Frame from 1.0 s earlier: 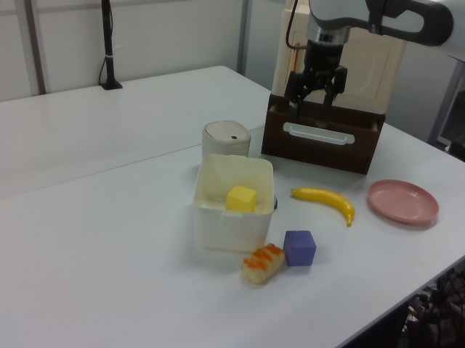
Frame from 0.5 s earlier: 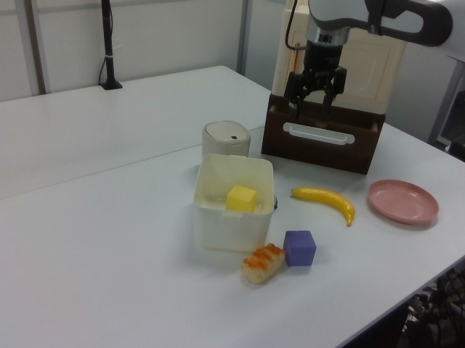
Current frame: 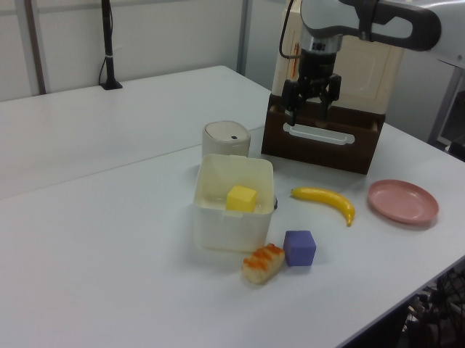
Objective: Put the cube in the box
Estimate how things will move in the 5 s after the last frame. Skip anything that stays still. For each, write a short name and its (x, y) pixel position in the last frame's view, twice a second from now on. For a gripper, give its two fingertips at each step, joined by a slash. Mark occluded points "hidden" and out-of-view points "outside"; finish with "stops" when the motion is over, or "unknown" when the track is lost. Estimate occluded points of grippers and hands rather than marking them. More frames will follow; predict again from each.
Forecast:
translucent white plastic box: (234, 204) (234, 204) (234, 204) (234, 204) (238, 205) (240, 206) (240, 206) (240, 206) (239, 203) (234, 195) (228, 192)
yellow cube: (241, 201) (241, 201) (241, 201) (241, 201) (242, 201) (243, 202) (243, 202) (243, 202) (241, 197) (232, 193) (221, 219)
gripper: (320, 119)/(292, 125) (318, 120)/(291, 126) (309, 135)/(284, 143) (301, 172)/(274, 182) (300, 199)/(274, 210) (307, 188)/(279, 196) (322, 178)/(294, 185) (335, 198)/(306, 207) (327, 217)/(294, 224) (321, 237)/(288, 245) (319, 239)/(286, 246)

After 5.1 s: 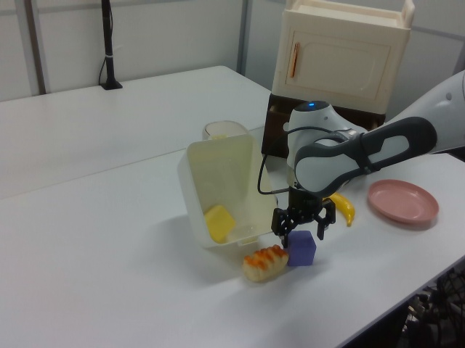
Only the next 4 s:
purple cube: (299, 248) (302, 248) (301, 239) (296, 217) (268, 161) (230, 157) (211, 179) (201, 188) (201, 190)
translucent white plastic box: (227, 191) (227, 195) (222, 195) (210, 192) stops
yellow cube: (219, 223) (227, 229) (222, 222) (208, 204) stops
gripper: (319, 238)/(286, 245) (314, 242)/(290, 247) (315, 238)/(295, 243) (307, 212)/(286, 215) (281, 156)/(260, 155) (239, 157)/(220, 155) (232, 162)/(199, 158) (251, 143)/(217, 143) (294, 126)/(263, 132)

